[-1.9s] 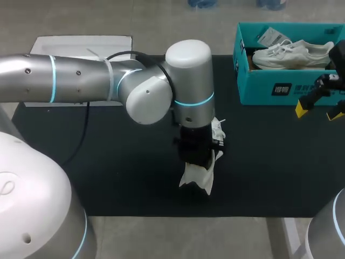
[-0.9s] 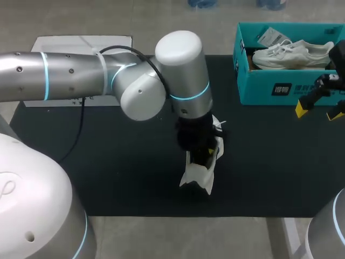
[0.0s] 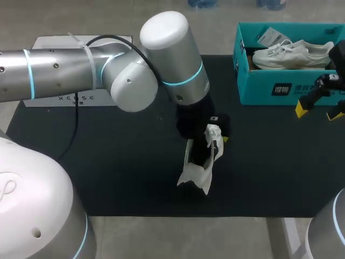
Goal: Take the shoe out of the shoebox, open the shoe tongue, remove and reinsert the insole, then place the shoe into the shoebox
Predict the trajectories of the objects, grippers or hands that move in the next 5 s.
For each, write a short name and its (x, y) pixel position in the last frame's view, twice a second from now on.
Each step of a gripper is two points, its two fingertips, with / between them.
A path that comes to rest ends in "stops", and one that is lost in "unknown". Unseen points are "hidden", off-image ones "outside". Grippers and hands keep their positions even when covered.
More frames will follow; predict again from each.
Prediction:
robot's left gripper: (225, 138)/(198, 135) (225, 108)/(198, 109) (210, 120)/(204, 120) (199, 136)/(199, 136) (207, 124)/(189, 128) (211, 123)/(183, 129) (202, 128)/(174, 139) (194, 133)/(172, 152) (190, 139)/(171, 160) (192, 152)/(179, 174) (198, 163)/(188, 183)
robot's right gripper: (298, 116)/(326, 118) (298, 116)/(326, 118) (298, 116)/(326, 118) (298, 116)/(326, 118) (298, 116)/(326, 118) (311, 111)/(337, 113) (324, 115)/outside stops

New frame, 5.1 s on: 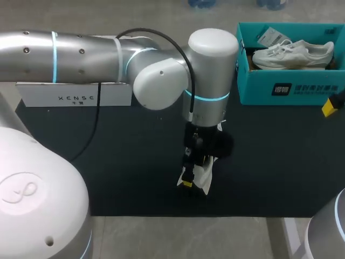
white sneaker with navy logo: (201, 154) (202, 154) (204, 150) (210, 135) (212, 118) (199, 105) (161, 78) (118, 62) (81, 54) stops
robot's left gripper: (199, 164)/(189, 184) (196, 171)/(191, 182) (195, 176)/(194, 177) (199, 159)/(198, 161) (200, 144)/(199, 146) (192, 134)/(191, 136) (152, 96)/(151, 98) (102, 78)/(101, 79) (68, 68)/(67, 70) stops

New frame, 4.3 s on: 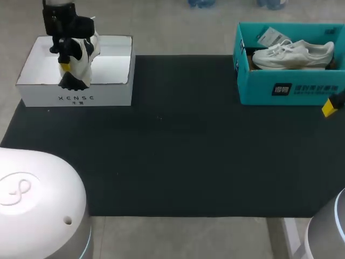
white sneaker with navy logo: (80, 54) (80, 54) (80, 52) (79, 54) (80, 62) (81, 74) (73, 72) (73, 67) (74, 62) (75, 64) (77, 69)
robot's left gripper: (68, 69)/(68, 70) (68, 69)/(68, 70) (66, 67)/(65, 68) (47, 65)/(45, 66) (37, 65)/(34, 65) (35, 66)/(33, 66) (25, 58)/(23, 57) (15, 47)/(13, 47) (29, 50)/(27, 49) (32, 48)/(30, 47) (36, 58)/(34, 57)

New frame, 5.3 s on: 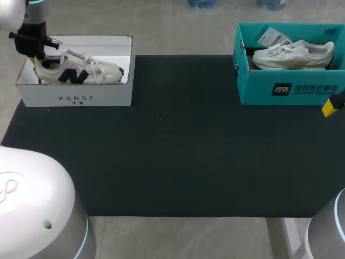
white sneaker with navy logo: (78, 72) (79, 76) (79, 79) stops
robot's left gripper: (38, 64)/(36, 63) (40, 74)/(38, 74) (47, 72)/(34, 69) (53, 62)/(29, 59) (54, 66)/(29, 62) stops
robot's right gripper: (324, 115)/outside (324, 115)/outside (324, 115)/outside (324, 115)/outside (324, 115)/outside (334, 106)/outside (334, 74)/outside (331, 59)/outside (330, 50)/outside (328, 37)/outside (323, 33)/outside

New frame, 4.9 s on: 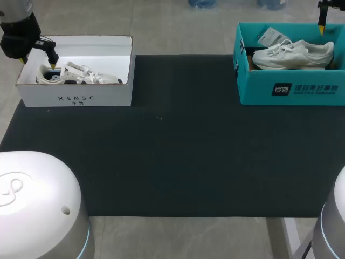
white sneaker: (294, 57) (294, 57) (294, 57) (294, 57) (294, 57) (294, 57) (294, 57) (293, 57) (292, 55) (300, 38) (309, 16)
robot's right gripper: (323, 33)/outside (324, 37)/outside (320, 35)/outside (317, 44)/(341, 44) (317, 50)/(340, 49) (318, 52)/(341, 51) (317, 50)/(338, 51) (327, 53)/(332, 53) (328, 51)/(330, 51) (336, 34)/(338, 34) outside

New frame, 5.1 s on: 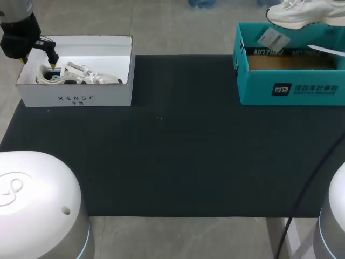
white sneaker: (311, 11) (311, 5) (311, 2) (292, 11) (260, 28) (219, 56) (200, 73) (201, 74) (198, 73) (196, 86) (198, 106)
robot's right gripper: outside outside outside outside (305, 16)/(308, 16) (264, 43)/(267, 44) (250, 62)/(253, 62) (250, 62)/(254, 63) (249, 66)/(252, 67) (247, 78)/(250, 79) (246, 103)/(249, 104)

